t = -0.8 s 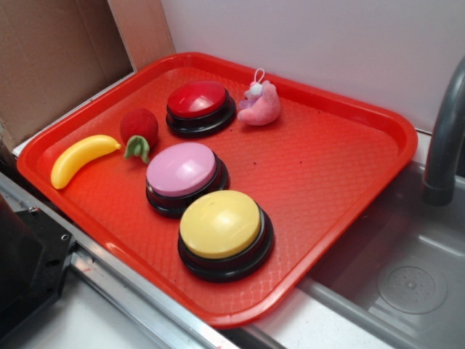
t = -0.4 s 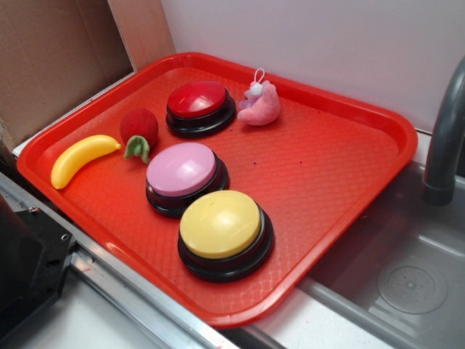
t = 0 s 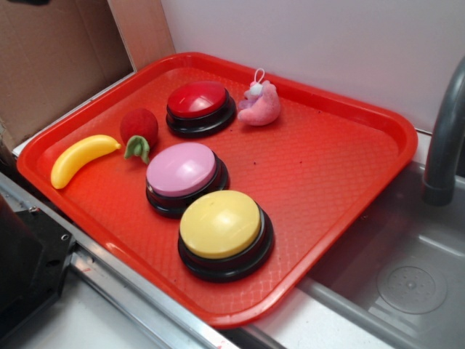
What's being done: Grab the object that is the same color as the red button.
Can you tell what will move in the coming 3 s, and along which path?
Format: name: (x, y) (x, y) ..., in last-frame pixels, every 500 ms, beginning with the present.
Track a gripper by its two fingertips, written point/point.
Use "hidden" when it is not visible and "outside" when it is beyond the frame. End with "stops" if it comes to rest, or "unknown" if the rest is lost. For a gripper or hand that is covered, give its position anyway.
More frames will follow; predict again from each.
red plush fruit with green leaves: (139, 134) (139, 134) (139, 134) (139, 133) (133, 131) (132, 128) (131, 107)
robot's right gripper: outside/(45, 1) (62, 40)/(121, 40) (95, 85)/(148, 80) (121, 122)/(169, 121) (125, 126)/(170, 129) (128, 129)/(161, 132) (130, 109)/(157, 109)

